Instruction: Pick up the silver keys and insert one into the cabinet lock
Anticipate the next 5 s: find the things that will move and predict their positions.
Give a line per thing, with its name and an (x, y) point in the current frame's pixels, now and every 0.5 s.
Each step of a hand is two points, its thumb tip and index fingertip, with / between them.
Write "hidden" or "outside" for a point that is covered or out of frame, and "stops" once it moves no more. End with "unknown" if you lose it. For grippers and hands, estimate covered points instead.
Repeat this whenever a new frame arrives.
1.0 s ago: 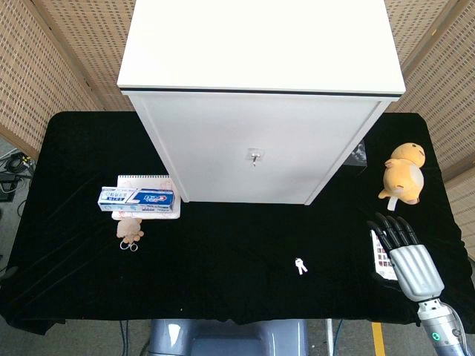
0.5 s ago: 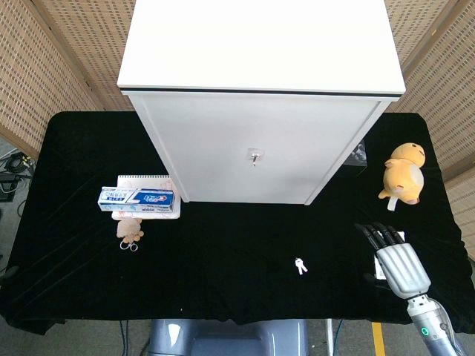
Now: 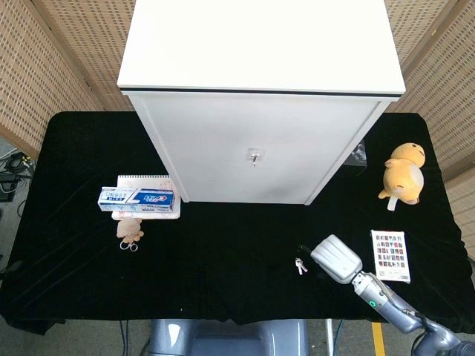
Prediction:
right robot hand: (310, 270)/(298, 252) (297, 268)/(284, 260) (296, 266)/(286, 260) (296, 265)/(289, 260) (296, 264)/(292, 260) (296, 263)/(292, 259) (294, 263)/(290, 259) (283, 261)/(277, 257) (267, 247)/(260, 243) (255, 218)/(248, 214) (248, 191)/(242, 187)

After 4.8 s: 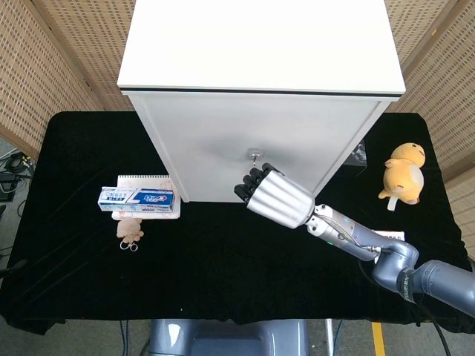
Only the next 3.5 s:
right robot hand: (248, 200)/(241, 195) (249, 179)/(243, 175) (250, 177)/(244, 173) (252, 175)/(247, 170) (255, 172)/(250, 167) (259, 172)/(252, 166) (276, 181)/(265, 170) (351, 206)/(333, 177)

